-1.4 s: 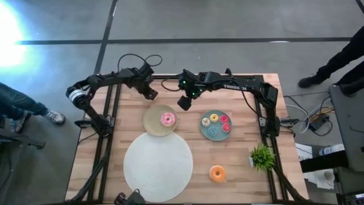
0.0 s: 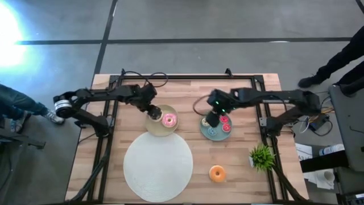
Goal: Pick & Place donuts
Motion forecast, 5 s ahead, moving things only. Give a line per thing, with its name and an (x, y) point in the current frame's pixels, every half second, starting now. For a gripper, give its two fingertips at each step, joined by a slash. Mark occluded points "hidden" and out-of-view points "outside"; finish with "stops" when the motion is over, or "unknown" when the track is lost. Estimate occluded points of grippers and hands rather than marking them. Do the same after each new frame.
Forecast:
purple-frosted donut: (217, 174) (217, 174) (217, 174) (217, 174) (217, 174) (217, 174) (217, 173) (210, 160) (196, 130) (181, 109) (169, 101)
robot's left gripper: (150, 110)/(154, 112) (141, 105)/(146, 107) (148, 114)/(152, 116) (149, 113)/(154, 117) (149, 113)/(153, 117) (149, 113)/(153, 118) (150, 113)/(154, 117) (149, 113)/(152, 118) (148, 114)/(152, 120) (151, 108)/(156, 113) (154, 108)/(159, 112)
robot's right gripper: (207, 116)/(211, 110) (216, 142)/(218, 135) (222, 163)/(220, 155) (222, 180)/(219, 171) (218, 184)/(216, 175) (218, 185)/(218, 176) (218, 185)/(218, 176) (209, 175)/(209, 173) (192, 135)/(192, 135) (177, 108)/(178, 108) (165, 99)/(166, 99)

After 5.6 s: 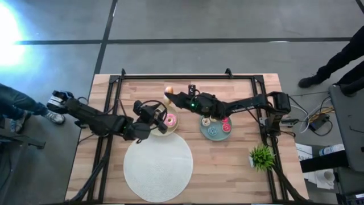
purple-frosted donut: (168, 95) (168, 94) (169, 94) (168, 96) (165, 100) (155, 104) (155, 110) (155, 117) (155, 123) (157, 125) (158, 125)
robot's left gripper: (161, 104)/(166, 108) (164, 100)/(169, 104) (165, 97)/(170, 101) (168, 100)/(168, 100) (164, 102)/(164, 102) (152, 107)/(152, 107) (151, 118)/(151, 118) (155, 125)/(155, 126) (154, 126)/(155, 131) (153, 126)/(154, 132) (150, 124)/(152, 130)
robot's right gripper: (166, 93)/(166, 93) (166, 93)/(166, 93) (166, 93)/(166, 93) (165, 95)/(165, 96) (164, 101)/(166, 102) (181, 109)/(185, 107) (196, 99)/(201, 98) (195, 102)/(199, 101) (194, 102)/(199, 101) (194, 103)/(199, 102) (192, 108)/(195, 106)

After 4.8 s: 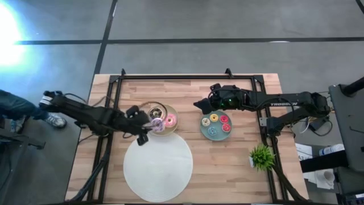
robot's left gripper: (150, 123)/(152, 129) (157, 142)/(154, 147) (151, 129)/(148, 134) (145, 127)/(143, 132) (146, 127)/(144, 132) (146, 128)/(144, 132) (143, 125)/(141, 130) stops
robot's right gripper: (194, 104)/(198, 102) (192, 116)/(192, 112) (206, 106)/(206, 102) (221, 112)/(219, 107) (230, 118)/(226, 111) (226, 123)/(223, 117) (228, 123)/(225, 118) (243, 119)/(238, 113) (247, 124)/(241, 117) stops

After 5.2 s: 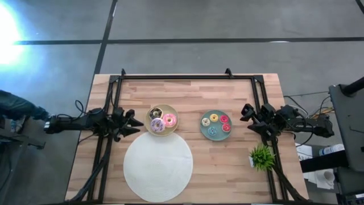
robot's right gripper: (247, 126)/(240, 120) (247, 126)/(240, 120) (247, 126)/(240, 120) (247, 126)/(240, 120) (247, 127)/(240, 120) (236, 132)/(233, 124) (233, 135)/(230, 127) stops

